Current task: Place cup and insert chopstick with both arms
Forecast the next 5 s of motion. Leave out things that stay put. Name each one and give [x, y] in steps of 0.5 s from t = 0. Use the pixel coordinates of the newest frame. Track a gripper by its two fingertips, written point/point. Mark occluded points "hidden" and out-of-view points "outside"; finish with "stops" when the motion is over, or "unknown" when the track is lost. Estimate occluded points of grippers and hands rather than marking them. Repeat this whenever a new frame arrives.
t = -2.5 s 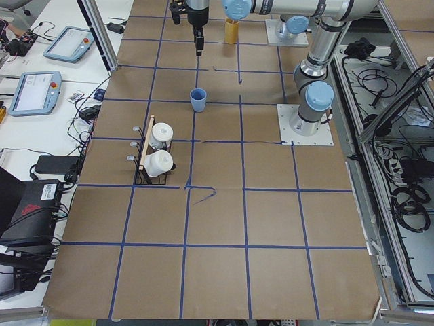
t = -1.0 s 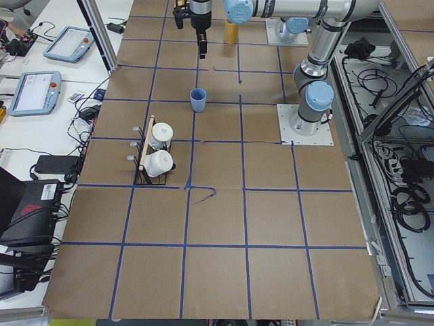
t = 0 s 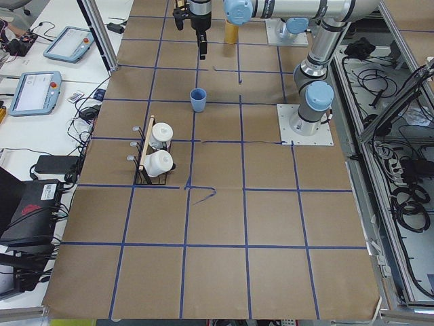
light blue cup: [198, 100] [198, 100] [198, 100] [198, 100] [198, 100] [198, 99] [197, 99] [197, 98] [190, 87] [180, 72] [174, 62]
left gripper: [203, 60]/[203, 56] [202, 70]/[202, 66] [202, 81]/[202, 77] [203, 96]/[203, 91] [202, 101]/[202, 95] [201, 103]/[202, 97] [200, 102]/[201, 98] [200, 101]/[200, 98] [193, 91]/[193, 88] [183, 76]/[184, 73] [178, 66]/[179, 63]
right gripper: outside outside outside [226, 8]/[237, 1] [225, 15]/[237, 7] [226, 18]/[237, 11] [229, 20]/[238, 14] [231, 21]/[239, 16] stops

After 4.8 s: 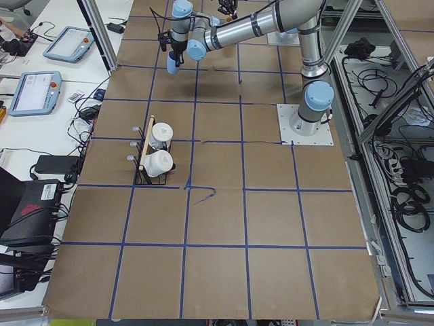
pink chopstick: hidden hidden hidden hidden hidden hidden hidden [183, 22] [180, 31] [177, 38] [175, 40]
left gripper: [178, 67]/[178, 64] [179, 65]/[180, 62] [181, 63]/[182, 61] [179, 62]/[180, 59] [177, 61]/[178, 57] [175, 60]/[176, 55] [184, 61]/[185, 56] [193, 62]/[194, 57] [197, 61]/[197, 57] stops
right gripper: [233, 20]/[236, 18] [234, 16]/[237, 15] [235, 13]/[237, 12] outside outside outside outside [182, 12]/[185, 12] [179, 21]/[181, 20] [175, 27]/[178, 27] [174, 29]/[177, 28]

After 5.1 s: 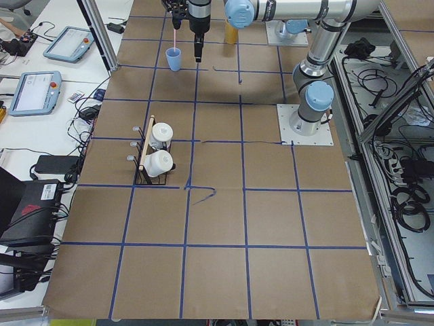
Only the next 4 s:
pink chopstick: [175, 41] [177, 44] [180, 47] stops
right gripper: [174, 29]/[176, 29] [171, 24]/[178, 22] [168, 19]/[179, 16] [166, 16]/[180, 12] outside outside outside outside outside

